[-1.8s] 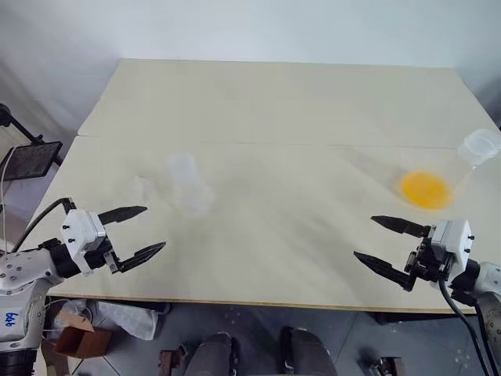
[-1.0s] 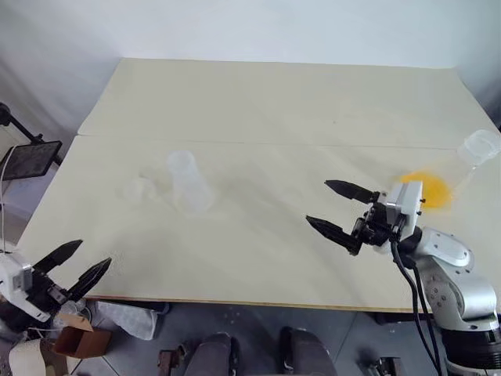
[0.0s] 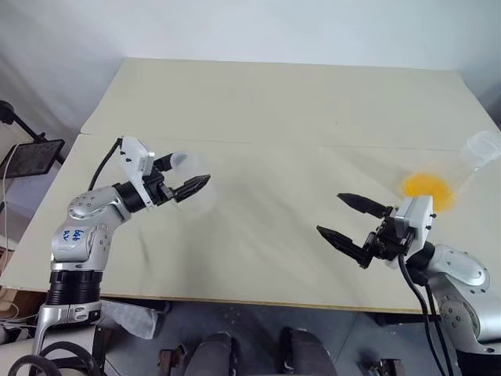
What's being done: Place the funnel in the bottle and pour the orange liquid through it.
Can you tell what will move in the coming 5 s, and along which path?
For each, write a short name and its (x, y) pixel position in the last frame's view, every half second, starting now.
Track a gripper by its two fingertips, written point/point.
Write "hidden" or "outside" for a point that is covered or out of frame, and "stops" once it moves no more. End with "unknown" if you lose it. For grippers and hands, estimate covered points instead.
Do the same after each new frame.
frosted conical flask: (193, 186) (243, 180) (293, 174) (298, 180) (300, 179) (294, 178) stops
left gripper: (186, 155)/(211, 175) (242, 151)/(261, 172) (297, 146)/(311, 168) (305, 154)/(318, 174) (303, 146)/(319, 181) (216, 138)/(233, 170) (104, 185)/(132, 205) (60, 218)/(97, 229) (97, 201)/(131, 208) (130, 185)/(160, 189) (139, 186)/(162, 189)
right gripper: (337, 195)/(316, 227) (365, 210)/(338, 237) (393, 224)/(359, 248) (399, 225)/(362, 247) (393, 219)/(355, 241) (363, 199)/(334, 227) (321, 191)/(303, 226) (300, 192)/(288, 229) (303, 193)/(290, 229) (310, 192)/(293, 227) (312, 190)/(294, 225)

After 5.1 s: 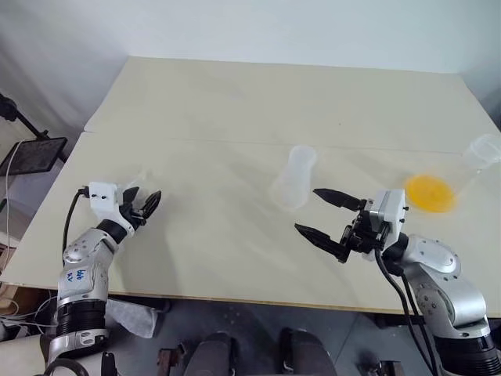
clear plastic funnel: (132, 189) (132, 186) (129, 181) (135, 176) (206, 129) (264, 127) (296, 137) (305, 144) (303, 148) stops
left gripper: (139, 187)/(160, 191) (124, 180)/(150, 179) (132, 177)/(140, 177) (137, 177)/(140, 178) (210, 132)/(212, 137) (266, 130)/(268, 135) (297, 140)/(298, 145) (316, 137)/(309, 160) (292, 117)/(287, 158) (216, 158)/(223, 190) (218, 164)/(229, 197)
right gripper: (312, 190)/(294, 225) (308, 193)/(289, 226) (308, 193)/(288, 226) (310, 196)/(289, 227) (348, 202)/(321, 231) (365, 208)/(333, 235) (368, 210)/(334, 235) (370, 210)/(334, 234) (388, 211)/(349, 232) (499, 239)/(478, 251) (499, 184)/(481, 183)

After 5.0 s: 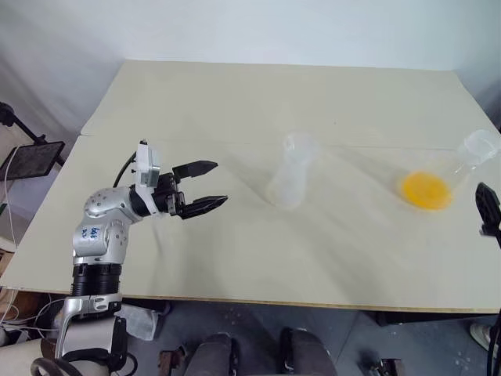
large clear juice bottle: (449, 172) (449, 172) (449, 172) (452, 172) (453, 167) (397, 152) (373, 136) (367, 118) (364, 106) (364, 102) (366, 99)
right gripper: (499, 184)/(481, 183) (499, 165)/(469, 163) (499, 146)/(456, 143) (498, 143)/(459, 141) (494, 136)/(459, 136) (418, 124)/(383, 129) (375, 108)/(344, 125) (348, 91)/(330, 121) (332, 86)/(325, 123) (325, 90)/(323, 128) (323, 93)/(324, 131)

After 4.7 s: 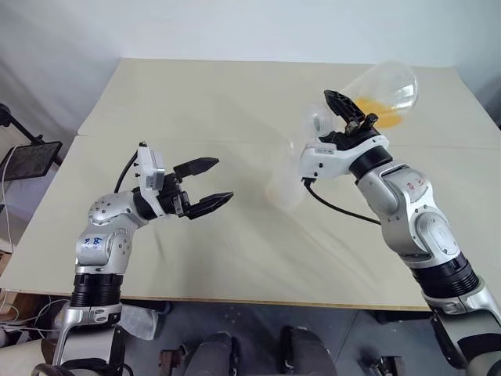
large clear juice bottle: (365, 100) (367, 98) (370, 96) (376, 92) (382, 88) (382, 88) (382, 88) (379, 88) stops

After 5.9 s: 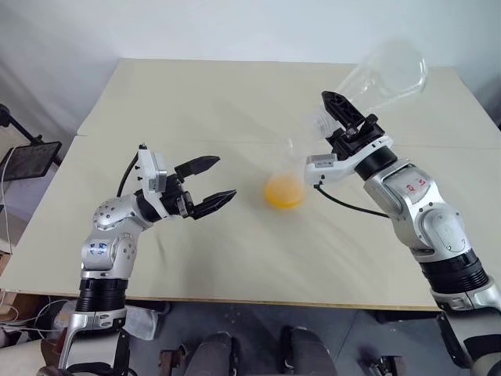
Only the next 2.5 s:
large clear juice bottle: (373, 85) (427, 117) (434, 166) (434, 170) stops
left gripper: (221, 158)/(236, 190) (218, 159)/(235, 191) (226, 156)/(241, 189) (225, 157)/(240, 190) (210, 172)/(225, 202) (189, 199)/(204, 230)
right gripper: (323, 92)/(327, 130) (438, 88)/(400, 93) (478, 132)/(445, 131) (487, 128)/(434, 129) (499, 145)/(462, 154) (400, 211)/(376, 244)

